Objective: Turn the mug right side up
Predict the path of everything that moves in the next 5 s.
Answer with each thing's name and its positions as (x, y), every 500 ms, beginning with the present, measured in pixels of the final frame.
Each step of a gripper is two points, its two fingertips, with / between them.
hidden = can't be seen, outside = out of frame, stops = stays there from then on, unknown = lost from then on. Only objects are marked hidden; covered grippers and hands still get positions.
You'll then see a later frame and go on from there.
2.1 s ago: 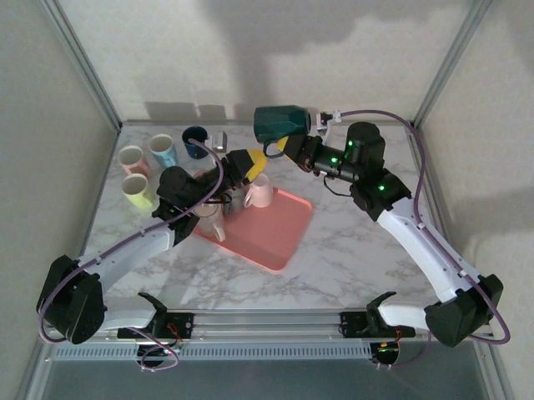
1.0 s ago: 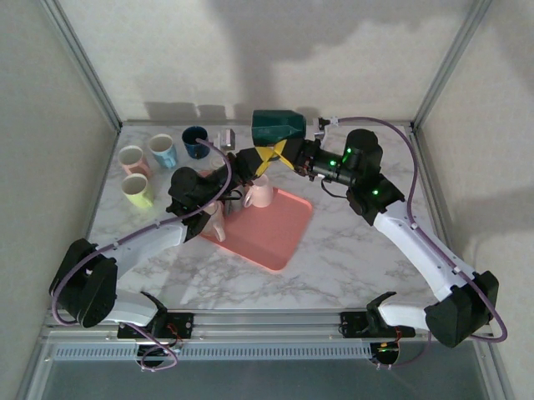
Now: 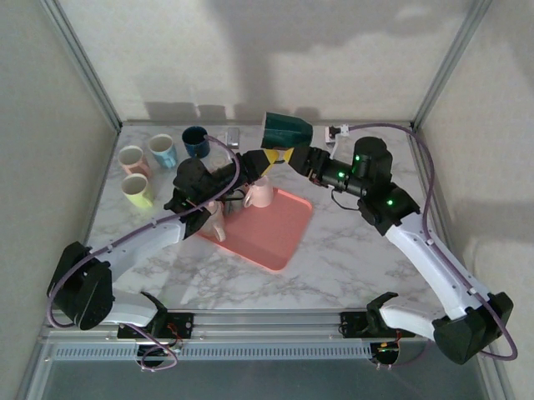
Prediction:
dark green mug: (287, 133) (279, 134) (255, 140) (222, 146) (186, 151) (164, 159) hidden hidden hidden hidden hidden
robot's left gripper: (277, 155)/(277, 154) (274, 152)/(275, 152) (249, 158)/(252, 158) (218, 162)/(221, 161) (192, 170)/(196, 169) (166, 176)/(169, 175) (167, 186)/(170, 184) (170, 187)/(173, 186) (167, 187)/(171, 186) (168, 190)/(171, 188) (159, 189)/(172, 183)
robot's right gripper: (285, 155)/(292, 160) (292, 168)/(303, 171) (298, 178)/(311, 179) (295, 186)/(310, 187) (291, 188)/(305, 189) (290, 188)/(304, 189) (289, 188)/(303, 189) (289, 188)/(303, 189) stops

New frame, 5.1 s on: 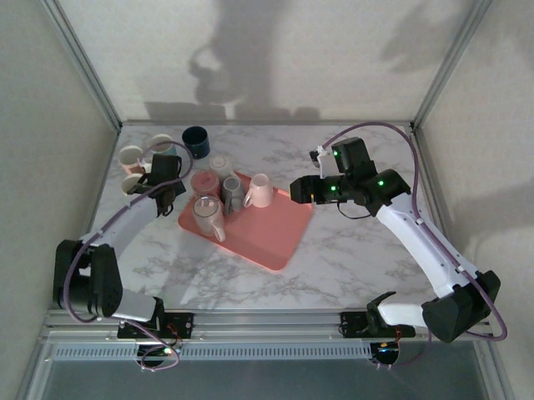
pale pink mug: (259, 191) (259, 191) (259, 191) (259, 191) (260, 191) (265, 193) (273, 196) (275, 197) (276, 198) hidden hidden
robot's left gripper: (158, 187)/(171, 181) (174, 183)/(188, 178) (186, 192)/(198, 187) (189, 190)/(201, 186) (187, 190)/(200, 186) (187, 190)/(199, 185) (189, 190)/(201, 185) (191, 187)/(203, 183) stops
robot's right gripper: (291, 193)/(306, 192) (286, 195)/(303, 196) (267, 190)/(288, 195) (252, 186)/(271, 196) (248, 185)/(266, 197) (258, 194)/(275, 202) (272, 199)/(287, 202) (270, 205)/(281, 207) (277, 209)/(283, 210) stops

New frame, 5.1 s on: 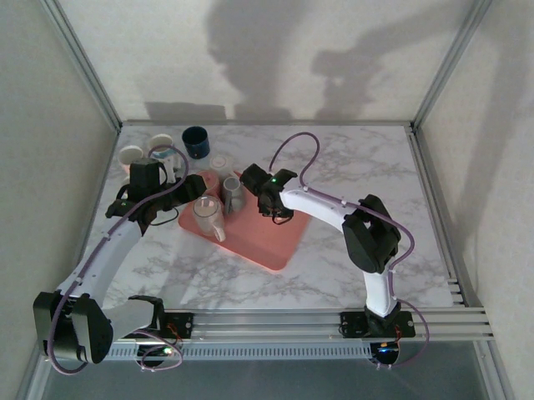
pale pink mug: hidden hidden hidden hidden hidden (275, 194) (278, 177) (287, 158) (281, 152) (274, 146) (271, 144)
robot's left gripper: (192, 187)/(204, 183) (192, 187)/(204, 183) (193, 188)/(203, 183) (193, 188)/(204, 183) (195, 186)/(205, 181) (199, 180)/(207, 175) (202, 174)/(208, 168) (204, 168)/(208, 161) (224, 172)/(225, 166) (246, 173)/(246, 167) (262, 168)/(262, 162)
robot's right gripper: (273, 209)/(282, 209) (272, 206)/(283, 205) (273, 204)/(280, 203) (275, 206)/(279, 206) (278, 209)/(281, 208) (277, 204)/(281, 203) (281, 188)/(284, 189) (289, 172)/(291, 173) (282, 166)/(284, 167) (277, 161)/(278, 162) (275, 160)/(275, 161)

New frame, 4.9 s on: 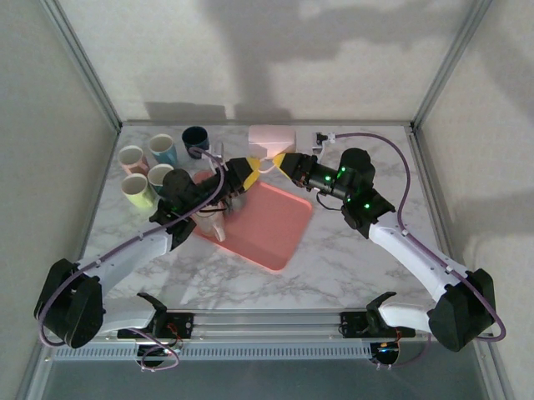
pale pink mug: (271, 144) (270, 144) (271, 143) (272, 144) (265, 147) (232, 153) (204, 159) hidden hidden hidden hidden
robot's left gripper: (259, 169)/(259, 163) (267, 165)/(266, 161) (268, 162)/(268, 160) (268, 163)/(268, 162) (262, 164)/(264, 163) (231, 168)/(234, 168) (191, 180)/(194, 178) (161, 205)/(164, 203) (164, 222)/(167, 220) (165, 228)/(168, 226) (159, 227)/(172, 219)
robot's right gripper: (275, 160)/(276, 161) (274, 160)/(275, 162) (274, 159)/(275, 160) (281, 162)/(289, 168) (308, 184)/(324, 184) (308, 193)/(326, 189) (303, 191)/(321, 187) (302, 195)/(319, 190) (299, 196)/(316, 191) stops

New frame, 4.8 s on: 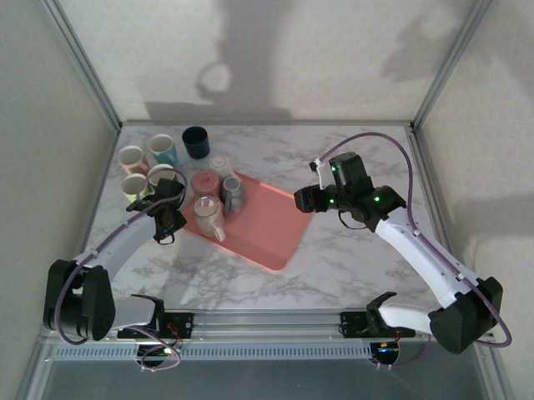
large iridescent pink mug: (209, 217) (209, 217) (209, 217) (209, 217) (209, 217) (210, 217) (213, 216) (227, 204) (262, 173) (295, 145) (299, 133)
robot's left gripper: (161, 229)/(172, 223) (163, 215)/(177, 206) (183, 205)/(195, 198) (171, 214)/(181, 206) (171, 217)/(179, 209) (173, 217)/(182, 209) (175, 216)/(183, 207) (175, 204)/(182, 195) (195, 191)/(199, 183) (232, 181)/(233, 173) (262, 167)/(261, 158)
robot's right gripper: (298, 197)/(314, 192) (288, 203)/(303, 198) (235, 235)/(250, 226) (215, 232)/(230, 224) (214, 230)/(227, 223) (217, 230)/(224, 226) (222, 232)/(227, 229) (231, 222)/(236, 220) (265, 192)/(270, 191) (297, 160)/(300, 162) (297, 152)/(298, 154)

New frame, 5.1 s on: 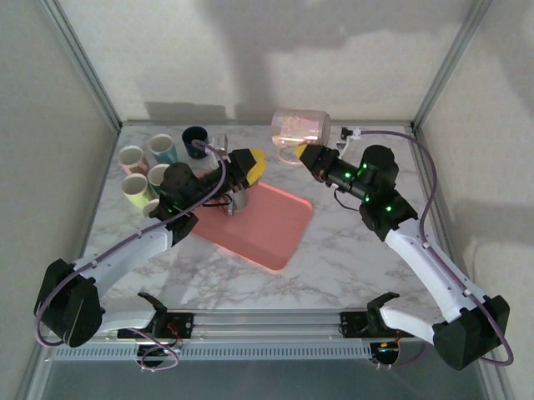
large iridescent pink mug: (300, 131) (296, 129) (293, 128) (290, 126) (284, 124) (277, 123) (270, 123) hidden hidden hidden hidden
robot's left gripper: (265, 164)/(264, 155) (269, 161)/(268, 154) (278, 151)/(277, 145) (284, 146)/(284, 143) (285, 148)/(285, 146) (274, 133)/(277, 133) (265, 136)/(270, 136) (255, 138)/(260, 138) (245, 146)/(250, 146) (245, 148)/(250, 148) (242, 144)/(254, 144)
robot's right gripper: (296, 150)/(298, 153) (290, 145)/(291, 148) (286, 145)/(286, 148) (288, 146)/(288, 149) (292, 148)/(295, 156) (314, 163)/(327, 166) (315, 177)/(333, 179) (312, 182)/(330, 184) (309, 183)/(327, 186) stops

